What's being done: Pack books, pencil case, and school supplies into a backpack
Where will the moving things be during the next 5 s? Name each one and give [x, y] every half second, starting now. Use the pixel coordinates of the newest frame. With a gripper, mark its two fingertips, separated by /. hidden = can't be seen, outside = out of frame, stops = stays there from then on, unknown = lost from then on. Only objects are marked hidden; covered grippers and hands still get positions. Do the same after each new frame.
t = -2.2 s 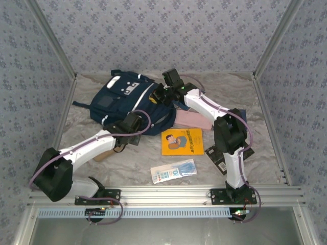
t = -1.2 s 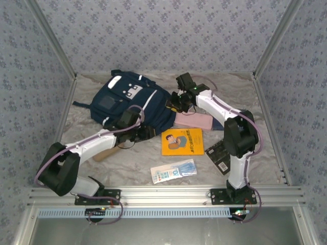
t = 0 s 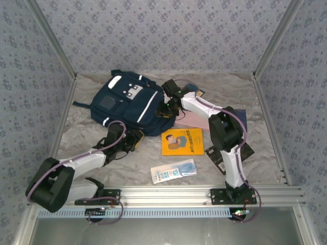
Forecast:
navy blue backpack: [133, 105] [133, 105] [133, 105] [131, 104] [126, 103] [125, 103] [125, 102] [125, 101] [125, 101] [129, 102] [133, 103]
left gripper: [143, 132]/[137, 145] [137, 129]/[132, 144] [135, 130]/[130, 144] [135, 132]/[130, 146] [136, 129]/[135, 132] [144, 124]/[145, 126] [146, 130]/[146, 132] [147, 131]/[147, 132] [146, 130]/[146, 132] [139, 132]/[139, 134] [133, 132]/[133, 133]
right gripper: [157, 115]/[170, 117] [155, 106]/[167, 110] [154, 105]/[165, 111] [154, 106]/[159, 110] [147, 103]/[149, 106] [141, 95]/[143, 97] [138, 92]/[140, 94] [137, 92]/[139, 94] [138, 93]/[139, 95] [142, 94]/[144, 96] [147, 94]/[149, 96]

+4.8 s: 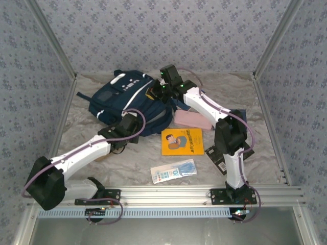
tan glasses case: [108, 150] [108, 150] [108, 150] [108, 150] [108, 150] [108, 150] [108, 150] [111, 150] [115, 152] [120, 151] [121, 149]
left gripper: [137, 134]/[137, 135] [127, 129]/[127, 130] [120, 125]/[120, 126] [121, 122]/[121, 125] [133, 122]/[133, 126] [130, 130]/[131, 135] [115, 133]/[106, 146] [111, 134]/[97, 153] [118, 136]/[105, 156] [128, 142]/[111, 155] [127, 143]/[114, 152]
right gripper: [146, 94]/[148, 96] [149, 94]/[151, 96] [150, 94]/[151, 96] [147, 95]/[151, 98] [150, 96]/[153, 102] [162, 117]/[164, 124] [166, 139]/[168, 145] [165, 148]/[168, 154] stops

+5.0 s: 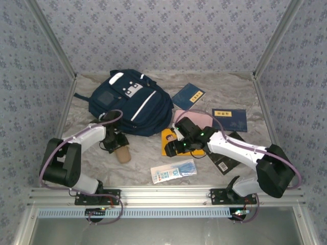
navy blue backpack: [131, 103] [131, 103] [131, 103] [131, 103] [131, 103] [131, 103] [131, 103] [131, 103] [132, 102] [133, 101] [141, 105]
tan glasses case: [121, 149] [127, 135] [131, 131] [136, 126] [157, 119] [183, 115] [194, 116] [195, 120] [191, 119] [187, 118] hidden
left gripper: [127, 143]/[114, 152] [131, 126]/[120, 138] [135, 122]/[124, 136] [139, 119]/[129, 135] [146, 107]/[142, 118] [147, 96]/[146, 105] [151, 95]/[143, 105] [152, 104]/[143, 107] [142, 90]/[137, 93] [132, 77]/[132, 79] [137, 79]/[137, 81]
right gripper: [166, 150]/[169, 156] [163, 140]/[164, 148] [152, 135]/[151, 143] [141, 129]/[139, 138] [161, 123]/[157, 130] [188, 120]/[181, 126] [199, 121]/[192, 128] [200, 125]/[193, 131] [196, 123]/[189, 130] [193, 121]/[186, 128] [166, 116]/[163, 123]

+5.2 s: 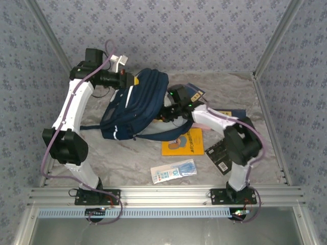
navy blue backpack: [143, 107] [147, 108] [142, 105] [130, 110] [122, 116] [118, 118] stops
left gripper: [138, 80]/[138, 82] [143, 79]/[143, 81] [132, 78]/[132, 80] [123, 85]/[123, 87] [123, 96]/[123, 98] [130, 103]/[130, 107] [139, 107]/[139, 112] [156, 125]/[155, 133] [170, 153]/[168, 158] [168, 162]/[166, 167] [162, 168]/[160, 172]
right gripper: [155, 113]/[154, 120] [145, 112]/[145, 119] [145, 106]/[145, 115] [149, 105]/[150, 113] [168, 117]/[169, 125] [182, 132]/[183, 140] [190, 135]/[190, 143] [189, 150]/[193, 157] [189, 161]/[202, 171] [190, 164]/[204, 174] [190, 164]/[203, 174]

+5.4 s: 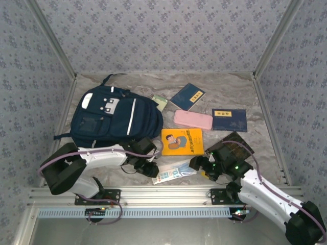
clear plastic pouch of pens: [174, 171] [173, 171] [173, 171] [173, 171] [173, 171] [174, 168] [179, 160] [190, 144] [191, 137] [191, 136] [191, 133]
left gripper: [157, 172]/[155, 176] [156, 172]/[154, 176] [156, 172]/[154, 176] [156, 172]/[154, 176] [156, 172]/[154, 176] [157, 171]/[155, 175] [155, 157]/[152, 162] [141, 113]/[137, 120] [140, 108]/[126, 116] [140, 110]/[131, 115] [136, 109]/[133, 112]
right gripper: [191, 164]/[203, 175] [188, 165]/[197, 174] [192, 162]/[200, 171] [192, 163]/[200, 172] [189, 162]/[196, 170] [184, 159]/[188, 163] [188, 154]/[190, 157] [197, 140]/[198, 143] [198, 133]/[199, 136] [198, 133]/[199, 136] [198, 129]/[199, 132]

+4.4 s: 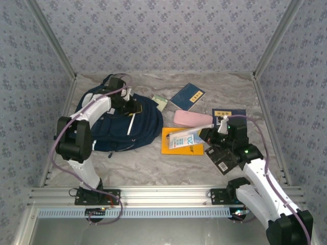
navy blue backpack: [116, 118] [117, 118] [128, 115] [133, 114] [137, 114] [136, 111] [127, 111] [115, 114] [107, 118] [97, 123] [95, 126]
clear plastic pouch of pens: [191, 136] [191, 136] [192, 120] hidden hidden hidden hidden hidden hidden hidden hidden
left gripper: [141, 109]/[130, 115] [137, 113]/[134, 116] [131, 94]/[130, 96] [130, 90]/[130, 92] [130, 87]/[130, 89] [125, 84]/[125, 86] [116, 84]/[116, 87] [107, 86]/[108, 88] [102, 91]/[103, 94] [104, 99]/[103, 102] [108, 102]/[102, 109]
right gripper: [198, 133]/[199, 136] [198, 132]/[199, 135] [198, 118]/[199, 121] [171, 112]/[172, 115] [143, 106]/[143, 111] [139, 102]/[139, 109] [156, 100]/[157, 108] [181, 111]/[181, 118] [180, 114]/[181, 121] [161, 94]/[163, 101] [153, 91]/[156, 97]

